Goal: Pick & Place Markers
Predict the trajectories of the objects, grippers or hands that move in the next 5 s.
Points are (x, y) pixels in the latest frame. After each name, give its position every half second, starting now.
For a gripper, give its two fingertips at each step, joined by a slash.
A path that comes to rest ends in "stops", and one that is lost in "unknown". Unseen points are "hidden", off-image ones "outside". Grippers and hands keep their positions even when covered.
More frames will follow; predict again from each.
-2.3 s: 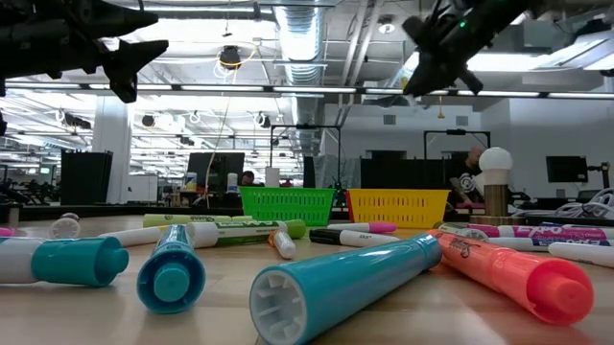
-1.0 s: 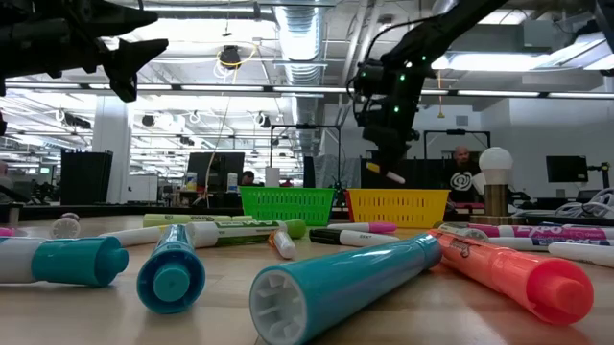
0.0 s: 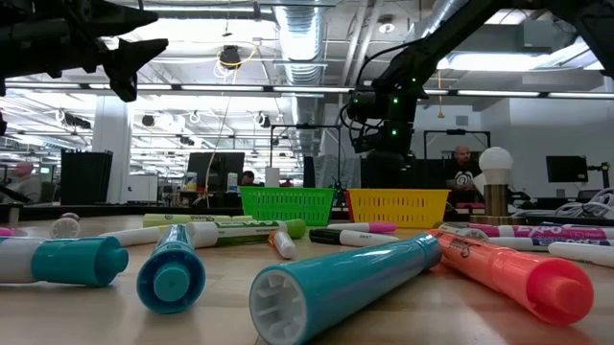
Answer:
robot's left gripper: (170, 42)/(158, 19) (170, 42)/(158, 19) (170, 42)/(158, 19) (170, 42)/(158, 19) (170, 42)/(158, 19) (169, 41)/(157, 18) (167, 36)/(153, 11) stops
robot's right gripper: (386, 199)/(387, 197) (376, 190)/(378, 188) (350, 141)/(352, 141) (354, 63)/(356, 67) (407, 52)/(411, 60) (482, 40)/(491, 49) (594, 41)/outside (591, 169)/outside (606, 213)/outside outside (609, 285)/outside

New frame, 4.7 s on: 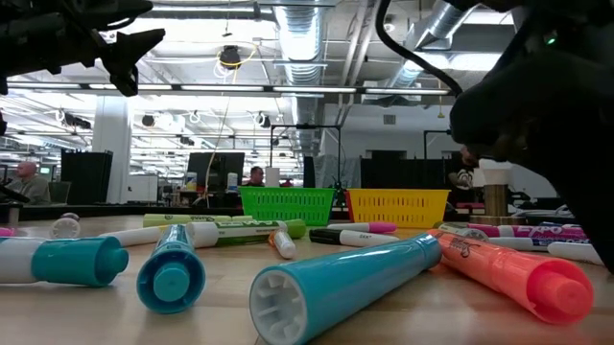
white marker with orange cap: (608, 256) (606, 256) (595, 219) (575, 111) hidden hidden (392, 66) (395, 102) (394, 108) (389, 153) (384, 183)
robot's right gripper: outside (606, 286)/outside outside (584, 127)/(590, 131) outside (401, 16)/(405, 22) (387, 88)/(391, 89) (400, 106)/(402, 106) (396, 107)/(398, 107) (383, 159)/(384, 158) (386, 190)/(387, 189)

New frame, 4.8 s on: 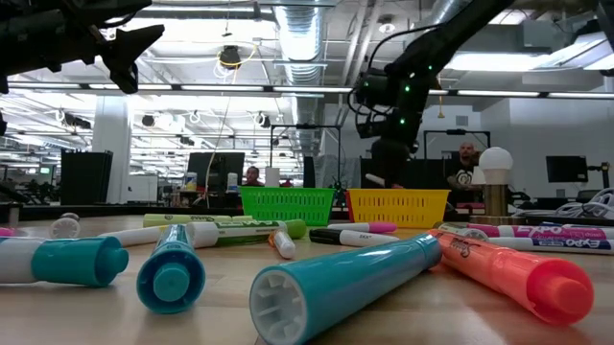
robot's right gripper: (387, 187)/(387, 186) (383, 189)/(384, 189) (380, 188)/(381, 188) (383, 189)/(384, 189) (384, 202)/(385, 201) (382, 201)/(385, 200) (365, 145)/(368, 146) (357, 66)/(355, 72) (372, 63)/(364, 72) (362, 101)/(351, 111) (348, 157)/(339, 163)

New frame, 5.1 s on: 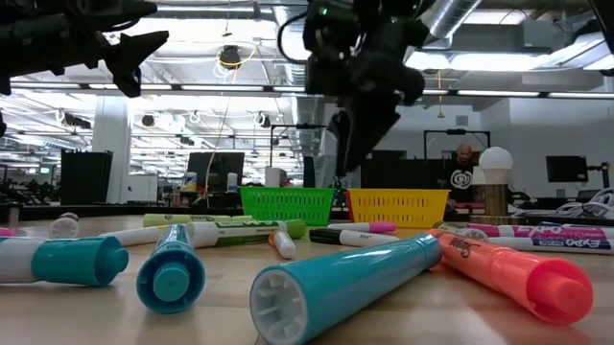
white marker with pink cap: (362, 228) (362, 228) (362, 228) (362, 228) (362, 228) (362, 214) (361, 154) (358, 61) (358, 95) (359, 160) hidden
robot's left gripper: (170, 34)/(157, 10) (177, 62)/(163, 41) (181, 96)/(169, 78) (181, 94)/(169, 75) stops
robot's right gripper: (348, 168)/(339, 174) (354, 186)/(347, 190) (356, 187)/(350, 191) (366, 228)/(360, 226) (377, 245)/(372, 242) (374, 240)/(372, 240) (362, 122)/(361, 129) (363, 29)/(361, 38) (342, 153)/(342, 156) (362, 164)/(362, 163) (381, 156)/(381, 156)

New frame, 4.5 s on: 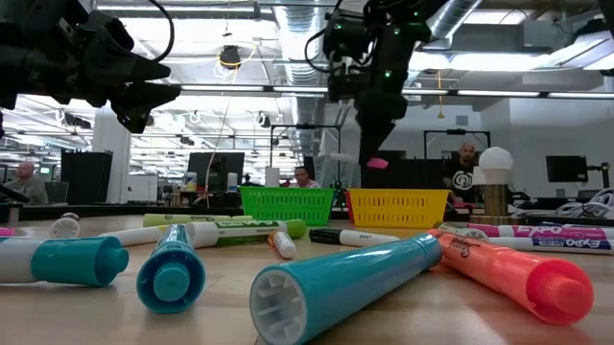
robot's left gripper: (181, 91)/(169, 72) (182, 90)/(169, 71) (182, 89)/(170, 70) (182, 88)/(170, 69) (182, 88)/(170, 69) (182, 88)/(170, 69) (182, 87)/(170, 68) (182, 84)/(170, 64) (183, 82)/(170, 63) (183, 67)/(171, 43) (201, 44)/(184, 14)
robot's right gripper: (362, 164)/(362, 163) (381, 156)/(381, 156) (379, 161)/(379, 161) (384, 203)/(383, 203) (384, 204)/(384, 204) (382, 201)/(382, 201) (374, 136)/(375, 138) (383, 49)/(383, 56) (391, 45)/(390, 54) (412, 46)/(411, 56) (431, 49)/(429, 60)

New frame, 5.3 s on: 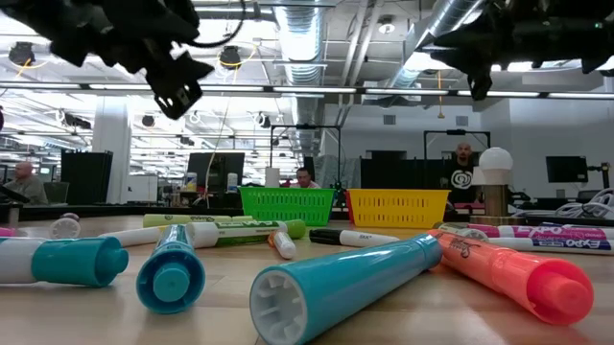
robot's left gripper: (214, 72)/(198, 39) (219, 78)/(208, 43) (204, 87)/(197, 48) (128, 112)/(141, 70) (18, 108)/(51, 64) (69, 74)/(101, 31) (57, 59)/(100, 23) outside outside outside outside
robot's right gripper: (433, 44)/(430, 55) (440, 38)/(435, 49) (470, 5)/(463, 18) (498, 24)/(490, 37) (498, 35)/(490, 46) (498, 38)/(490, 50) (499, 43)/(491, 54) stops

